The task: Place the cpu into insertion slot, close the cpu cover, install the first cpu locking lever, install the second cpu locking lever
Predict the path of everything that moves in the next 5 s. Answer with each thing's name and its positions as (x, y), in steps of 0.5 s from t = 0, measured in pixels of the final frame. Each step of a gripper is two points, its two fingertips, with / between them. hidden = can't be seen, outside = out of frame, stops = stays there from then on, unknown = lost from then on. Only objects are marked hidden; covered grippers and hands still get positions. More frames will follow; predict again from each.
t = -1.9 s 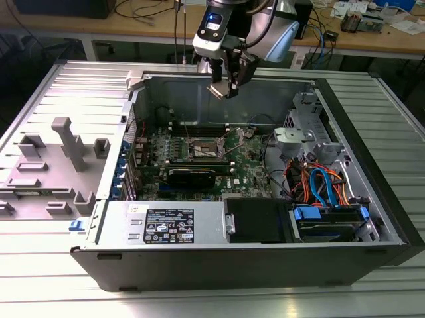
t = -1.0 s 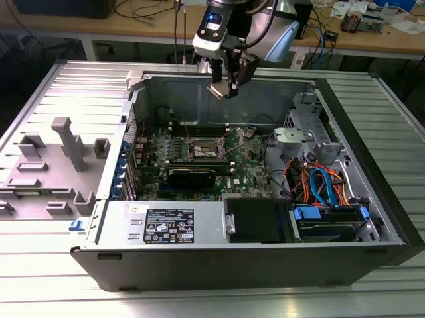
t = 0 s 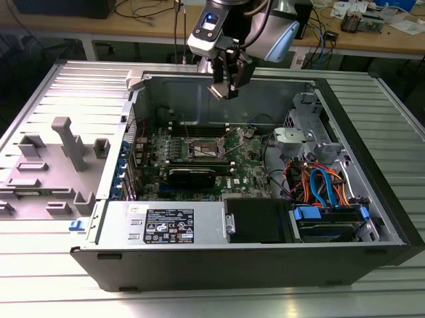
gripper: (231, 97)/(219, 85) (230, 100)/(219, 87) (229, 102)/(219, 89) (229, 102)/(219, 89) (229, 102)/(219, 90) (229, 102)/(219, 90) (229, 102)/(219, 90) (228, 103)/(220, 91) stops

